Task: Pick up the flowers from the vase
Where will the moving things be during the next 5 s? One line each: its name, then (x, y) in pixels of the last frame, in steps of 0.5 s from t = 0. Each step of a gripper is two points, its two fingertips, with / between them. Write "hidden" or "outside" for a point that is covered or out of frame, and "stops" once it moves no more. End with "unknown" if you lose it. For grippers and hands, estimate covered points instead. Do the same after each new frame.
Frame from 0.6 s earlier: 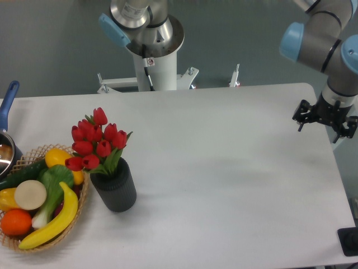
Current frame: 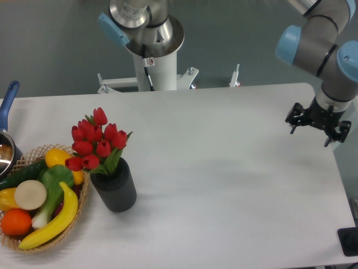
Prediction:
red tulip bouquet: (98, 146) (98, 146) (98, 146) (98, 146) (98, 146) (98, 146) (97, 148) (95, 150) (94, 152) (96, 151) (97, 147)
gripper: (324, 143)/(293, 131) (287, 134)/(254, 124) (208, 144)/(180, 127) (169, 164)/(145, 143) (140, 165)/(120, 141) (130, 172)/(112, 146) (119, 176)/(102, 149) (109, 168)/(106, 163) (109, 164)/(109, 164) (110, 160)/(110, 160) (111, 158)/(111, 158)

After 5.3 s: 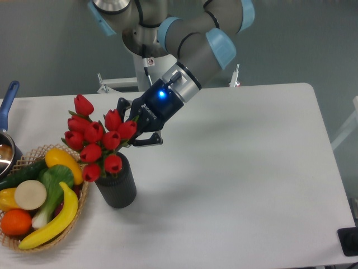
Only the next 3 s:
red tulip bouquet: (99, 141) (104, 130) (110, 123) (120, 117) (141, 116) (198, 136) (250, 147)
gripper: (111, 150)/(111, 150) (113, 138)/(113, 137) (115, 134)/(115, 134) (123, 130)/(123, 130) (142, 127)/(142, 127) (206, 144)/(206, 144) (264, 140)/(260, 139)

